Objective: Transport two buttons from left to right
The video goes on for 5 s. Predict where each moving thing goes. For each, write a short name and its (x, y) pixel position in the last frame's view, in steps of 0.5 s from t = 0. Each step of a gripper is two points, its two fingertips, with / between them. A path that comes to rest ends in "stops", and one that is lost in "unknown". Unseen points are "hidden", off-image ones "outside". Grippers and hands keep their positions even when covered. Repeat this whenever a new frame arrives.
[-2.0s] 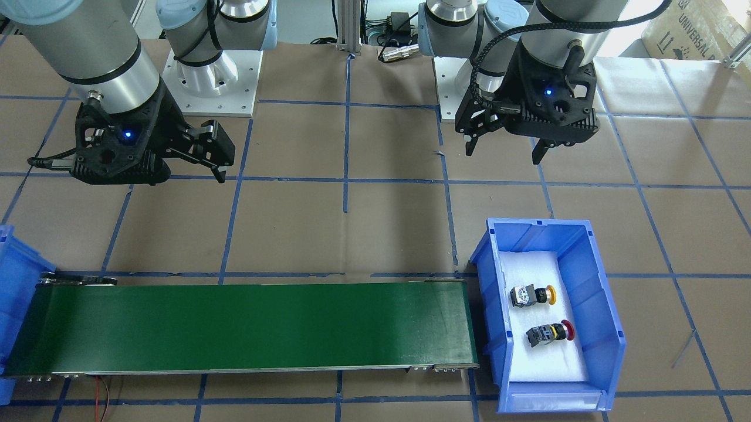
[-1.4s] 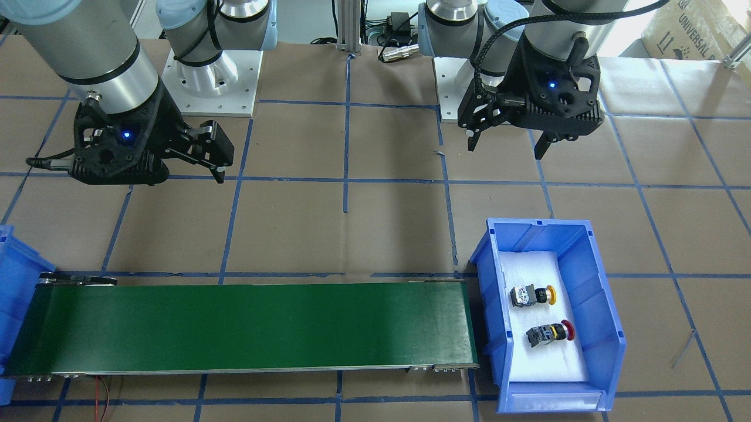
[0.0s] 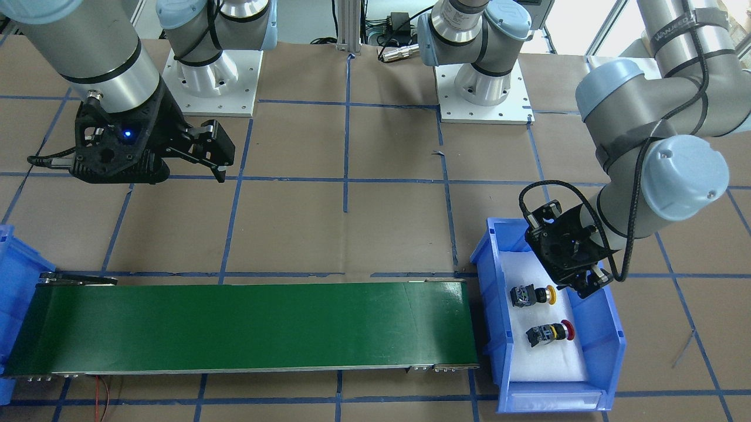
yellow-capped push button: (533, 295) (533, 295) (533, 295) (533, 295) (525, 295) (518, 295) (510, 294) (482, 300) (450, 307) (418, 315) (405, 315)
robot's left gripper: (558, 282)/(529, 239) (552, 309)/(532, 265) (546, 313)/(528, 272) (538, 310)/(523, 275) (541, 307)/(533, 288) (563, 293)/(546, 277) (526, 287)/(503, 278) (462, 293)/(440, 290) (428, 304)/(407, 306) (418, 310)/(398, 314) (435, 300)/(389, 307)

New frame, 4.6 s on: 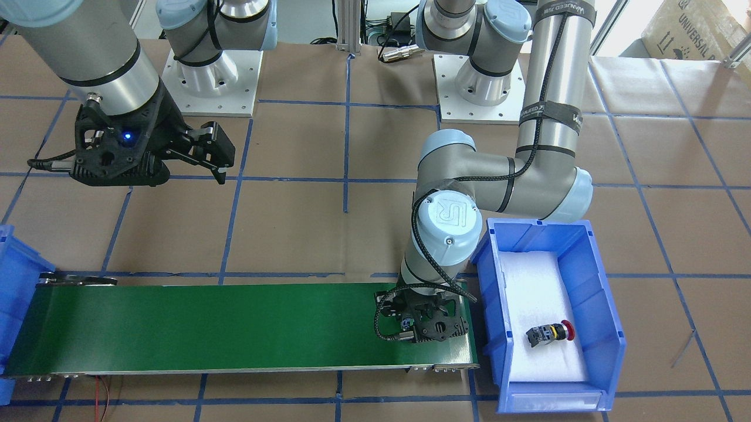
yellow-capped push button: (410, 316) (403, 315) (397, 314) (390, 313) (383, 313) (376, 313) (369, 313) (362, 313) (354, 313) (347, 314) (341, 314)
red-capped push button: (550, 333) (550, 333) (550, 333) (550, 333) hidden hidden hidden hidden hidden (429, 320) (424, 320)
robot's left gripper: (418, 311)/(397, 314) (446, 292)/(397, 296) (529, 288)/(477, 271) (572, 328)/(534, 288) (554, 356)/(533, 313) (549, 344)/(540, 323) (566, 305)/(553, 290) (494, 291)/(475, 285) (444, 320)/(427, 320) (448, 323)/(420, 323) (468, 285)/(416, 285)
robot's right gripper: (222, 182)/(160, 183) (222, 182)/(160, 184) (217, 184)/(155, 186) (208, 187)/(146, 187) (211, 191)/(151, 191) stops

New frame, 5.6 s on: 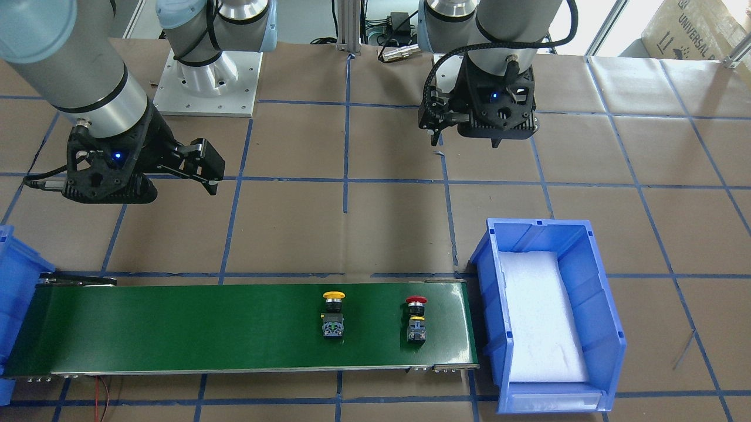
yellow-capped push button: (333, 314) (326, 315) (319, 315) (311, 315) (304, 315) (297, 315) (290, 315) (282, 315) (275, 315) (267, 316) (259, 316)
red-capped push button: (415, 320) (409, 319) (402, 319) (395, 319) (388, 320) (381, 320) (374, 320) (367, 320) (360, 320) (352, 320) (344, 320)
robot's left gripper: (490, 145)/(435, 142) (488, 139)/(433, 133) (487, 149)/(431, 143) (488, 144)/(432, 138) (490, 144)/(434, 138) (494, 146)/(438, 140) (495, 147)/(438, 141) (495, 147)/(438, 142) (496, 148)/(440, 142) (510, 149)/(453, 145) (509, 149)/(453, 145)
robot's right gripper: (214, 193)/(154, 194) (214, 213)/(155, 214) (217, 245)/(159, 245) (225, 270)/(170, 270) (227, 286)/(173, 287) (227, 294)/(173, 294) stops

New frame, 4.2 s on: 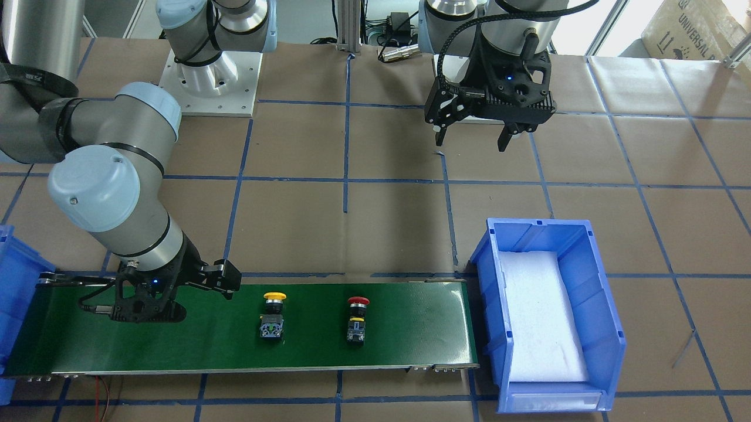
yellow-capped push button: (272, 315) (264, 316) (256, 316) (248, 316) (241, 316) (235, 316) (228, 316) (222, 316) (180, 316) (122, 316) hidden
red-capped push button: (357, 320) (349, 320) (341, 320) (333, 320) (325, 321) (318, 321) (312, 321) (307, 321) (299, 321) (291, 321) (281, 322)
robot's right gripper: (230, 296)/(178, 296) (228, 296)/(177, 296) (224, 298)/(172, 298) (233, 306)/(181, 307) (244, 331)/(193, 333) (265, 333)/(215, 338) (249, 335)/(198, 338) (235, 340)/(194, 341) (220, 337)/(198, 338) (125, 349)/(100, 350) outside

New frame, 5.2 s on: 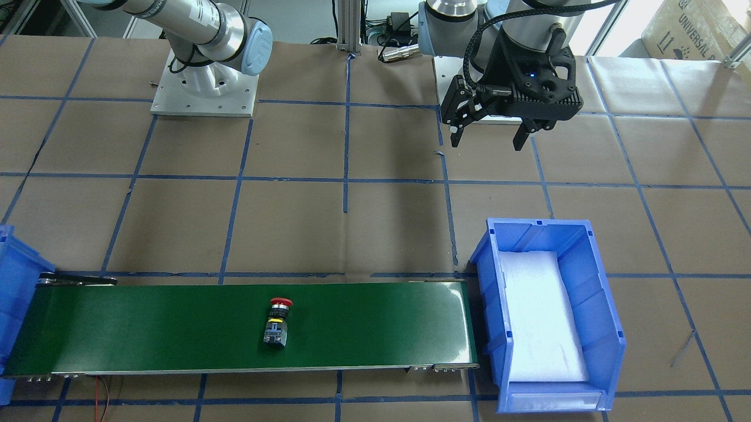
red-capped push button: (277, 322) (271, 322) (265, 322) (257, 323) (249, 323) (241, 324) (235, 324) (228, 324) (221, 324) (216, 324) hidden
robot's right gripper: outside outside outside outside outside (35, 340)/outside (183, 334)/(124, 352) (238, 341)/(185, 356) (242, 334)/(193, 346) (223, 330)/(203, 332) (154, 351)/(132, 353)

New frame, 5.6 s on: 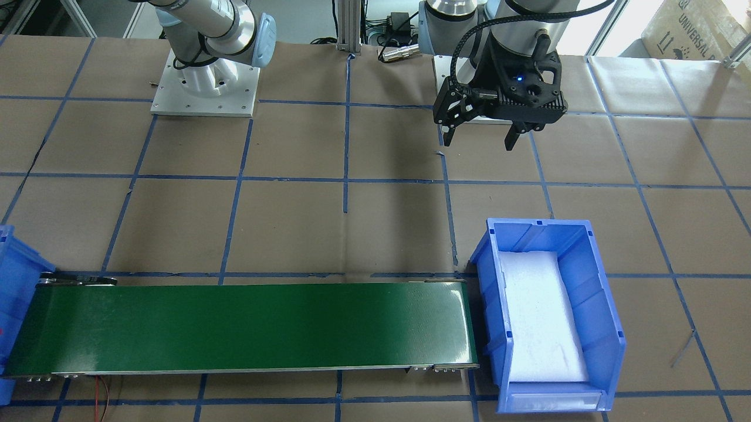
robot's right gripper: outside outside outside outside outside outside outside (93, 273)/(22, 286) (194, 219)/(128, 229) (214, 181)/(151, 190) (213, 192)/(149, 197)

